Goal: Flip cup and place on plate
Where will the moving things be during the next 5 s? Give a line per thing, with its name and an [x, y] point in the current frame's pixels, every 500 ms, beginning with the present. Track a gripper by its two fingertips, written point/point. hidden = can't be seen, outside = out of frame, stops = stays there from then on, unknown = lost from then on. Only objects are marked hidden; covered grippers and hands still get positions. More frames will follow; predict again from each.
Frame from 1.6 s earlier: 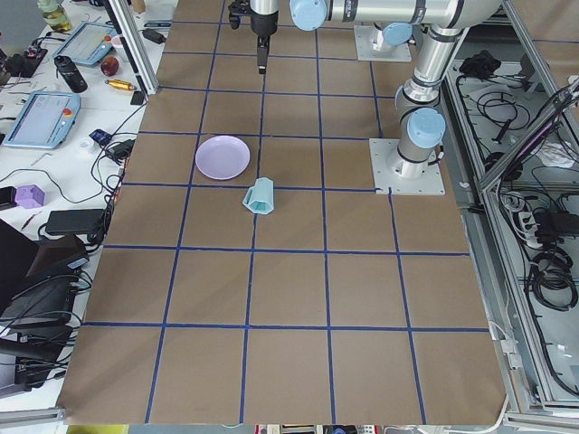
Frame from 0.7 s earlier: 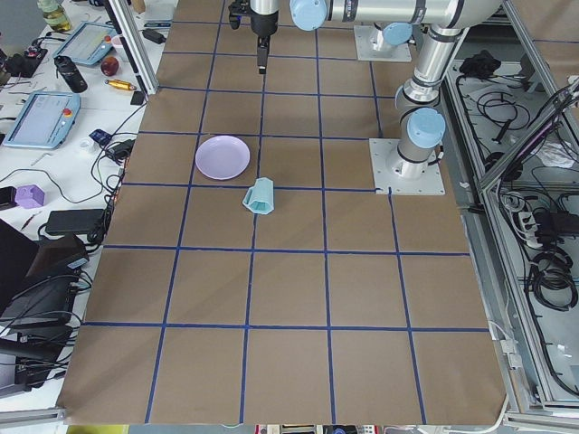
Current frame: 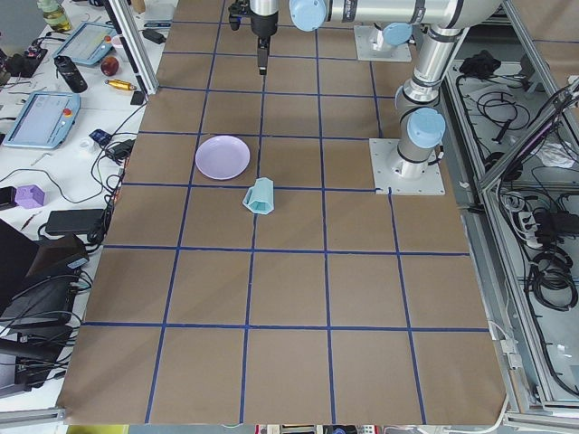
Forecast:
robot's left gripper: [263, 75]/[265, 57] [261, 89]/[262, 70] [260, 133]/[262, 111] [257, 168]/[261, 142] [259, 189]/[260, 162] [259, 205]/[260, 178] [259, 211]/[259, 184] [262, 210]/[261, 185] [264, 209]/[264, 185] [266, 205]/[266, 183] [266, 197]/[266, 187]

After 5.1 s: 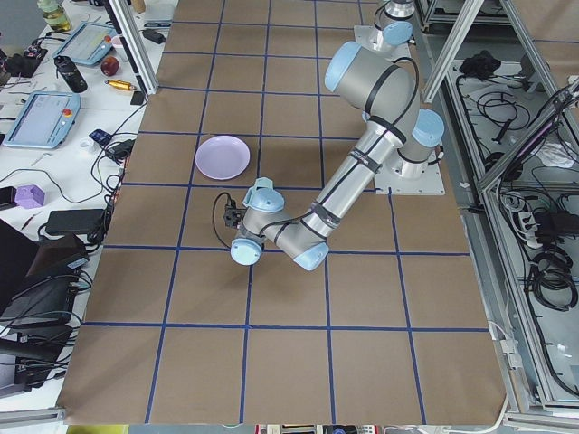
light blue faceted cup: [259, 196] hidden hidden hidden hidden [255, 159] [244, 151] [233, 143] [224, 138] [217, 136] [217, 142]
robot's left gripper: [266, 196]/[266, 188] [265, 193]/[265, 190] [263, 187]/[263, 184] [262, 174]/[262, 171] [266, 161]/[266, 159] [265, 144]/[265, 141] [256, 131]/[256, 129] [242, 124]/[243, 122] [235, 128]/[236, 127] [229, 129]/[230, 128] [228, 135]/[230, 134]

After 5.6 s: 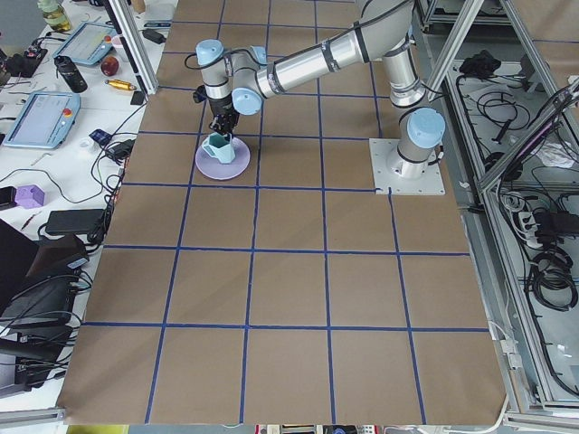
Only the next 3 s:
robot's left gripper: [229, 141]/[231, 139] [222, 142]/[236, 131] [226, 121]/[243, 107] [250, 90]/[260, 73] [267, 74]/[269, 56] [275, 74]/[274, 57] [278, 72]/[277, 55]

